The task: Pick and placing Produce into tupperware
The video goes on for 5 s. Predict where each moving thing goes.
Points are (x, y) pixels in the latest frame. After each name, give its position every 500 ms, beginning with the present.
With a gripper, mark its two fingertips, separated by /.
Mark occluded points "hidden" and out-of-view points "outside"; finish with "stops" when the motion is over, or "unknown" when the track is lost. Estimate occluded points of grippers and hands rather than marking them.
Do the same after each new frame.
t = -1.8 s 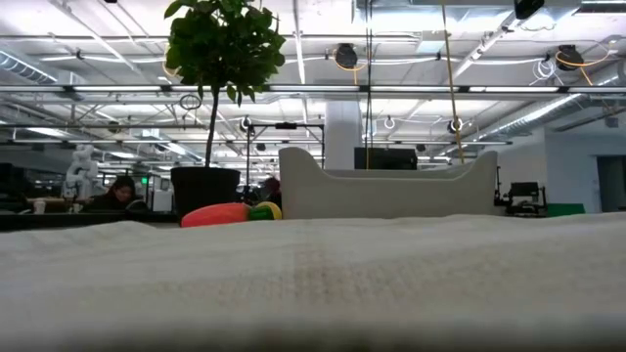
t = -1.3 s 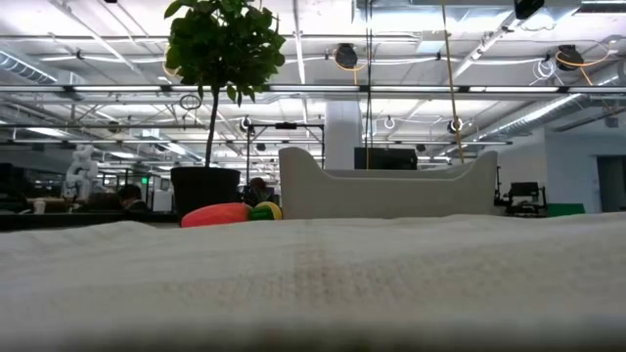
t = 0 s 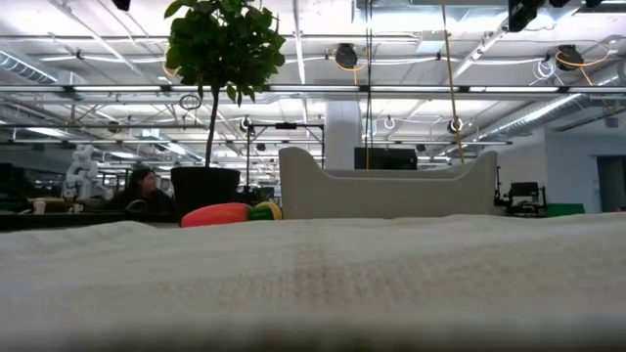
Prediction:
robot's left gripper: outside (163, 13)/(163, 13) (164, 52)/(164, 52) (168, 45)/(168, 45) (184, 90)/(184, 90) (204, 86)/(204, 86) (217, 130)/(217, 130) (223, 138)/(221, 137) (233, 133)/(227, 129) (238, 156)/(229, 148) (235, 220)/(218, 221)
robot's right gripper: outside outside (488, 30)/(488, 30) (486, 37)/(486, 37) stops

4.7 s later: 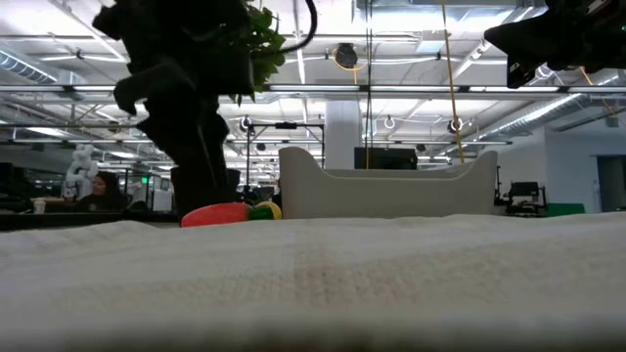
orange toy carrot: (226, 215) (226, 215) (226, 215) (231, 205) (232, 176) (215, 112) (233, 101) (291, 112) (350, 123) (368, 152) (372, 158)
robot's left gripper: (231, 192)/(216, 190) (236, 232)/(218, 236) (241, 229)/(223, 234) (238, 230)/(228, 232) (245, 181)/(234, 179) (220, 119)/(209, 115) (245, 98)/(238, 92) (301, 89)/(298, 78) (360, 120)/(361, 115) (369, 166)/(369, 168) (375, 161)/(383, 160)

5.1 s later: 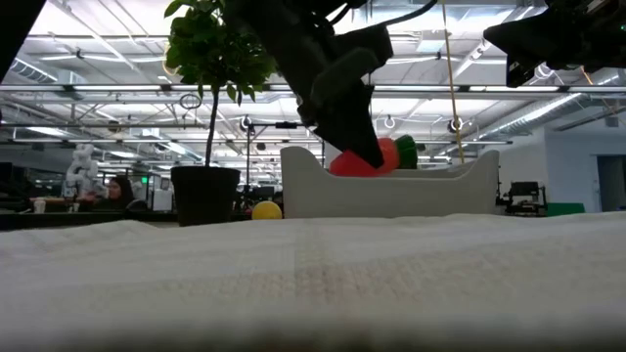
orange toy carrot: (373, 158) (371, 171) (362, 185) hidden hidden hidden hidden hidden hidden hidden hidden
robot's left gripper: (374, 163)/(383, 162) (368, 177)/(376, 180) (362, 192)/(374, 194) (361, 215)/(371, 220) (361, 217)/(372, 221) (362, 215)/(375, 220) (357, 144)/(366, 142) (306, 99)/(306, 99) (294, 56)/(294, 56) (244, 71)/(244, 71) (206, 88)/(206, 88)
robot's right gripper: (485, 35)/(485, 35) (483, 38)/(483, 38) (483, 39)/(483, 39) (481, 43)/(481, 43) (481, 43)/(481, 43) (481, 43)/(481, 43) (481, 43)/(481, 43) (481, 44)/(481, 44) (481, 44)/(481, 44) (481, 44)/(481, 44) (480, 49)/(480, 49)

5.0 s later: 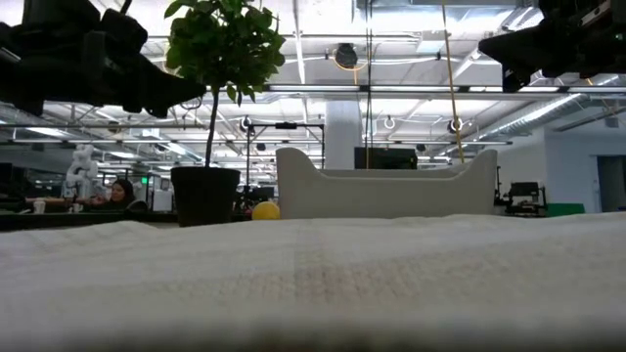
robot's right gripper: (480, 49)/(480, 49) (467, 71)/(467, 71) (447, 82)/(447, 82) (432, 104)/(432, 104) (430, 138)/(430, 139) (444, 149)/(445, 159) (447, 151)/(450, 164) (449, 170)/(450, 179) (444, 186)/(448, 194) (454, 195)/(455, 202) (458, 212)/(458, 213)

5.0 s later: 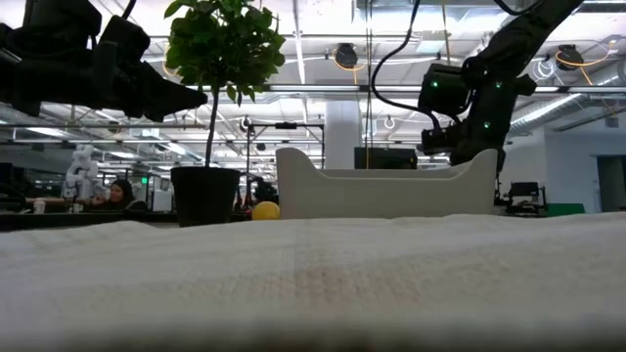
yellow toy starfruit: hidden hidden hidden hidden hidden hidden (433, 154) (409, 96) (394, 101) (390, 115) (395, 140)
robot's right gripper: (458, 212)/(458, 213) (455, 218)/(457, 219) (456, 223)/(459, 221) (457, 230)/(458, 227) (452, 227)/(453, 227) (442, 202)/(443, 202) (431, 156)/(432, 160) (409, 98)/(409, 104) (400, 105)/(396, 111) (408, 121)/(396, 126) (416, 155)/(400, 157)

